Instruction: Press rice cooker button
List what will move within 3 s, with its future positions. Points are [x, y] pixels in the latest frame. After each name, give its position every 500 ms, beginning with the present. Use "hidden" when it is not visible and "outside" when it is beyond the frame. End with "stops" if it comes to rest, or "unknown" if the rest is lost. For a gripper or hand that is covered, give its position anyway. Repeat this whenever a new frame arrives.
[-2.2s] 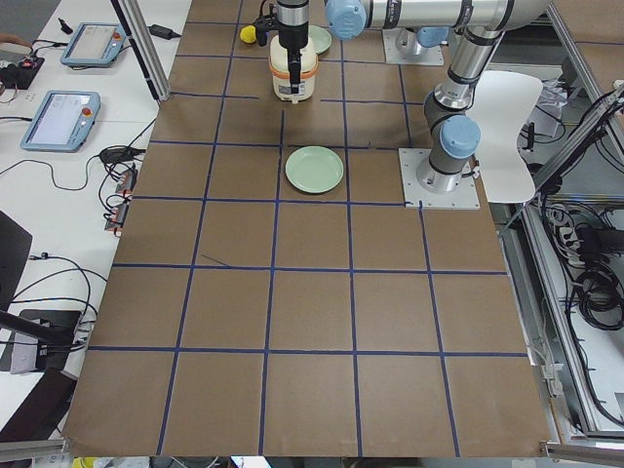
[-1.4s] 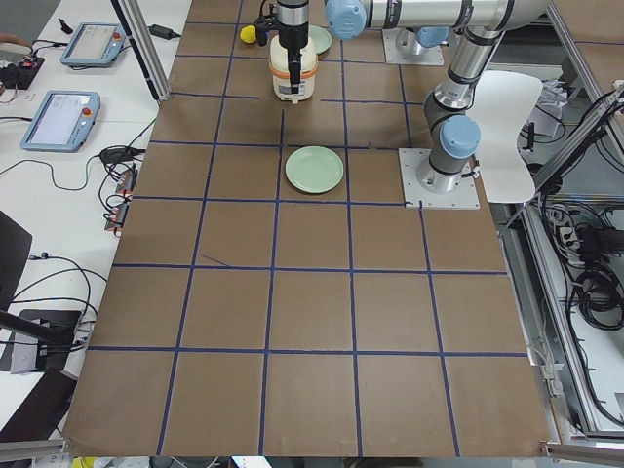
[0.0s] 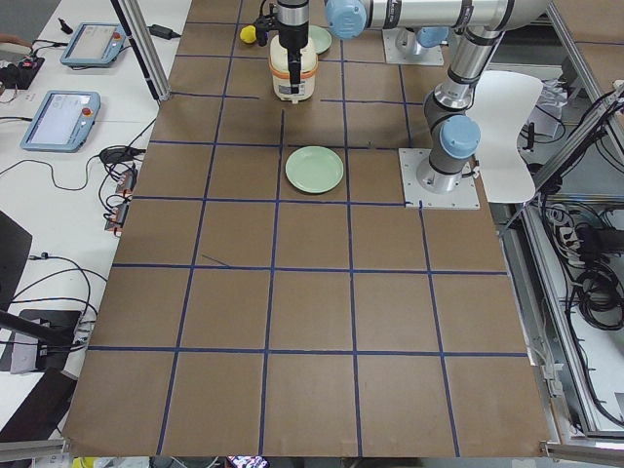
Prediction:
white rice cooker lid: [293, 52] [293, 52] [293, 52] [293, 43] [293, 37] stops

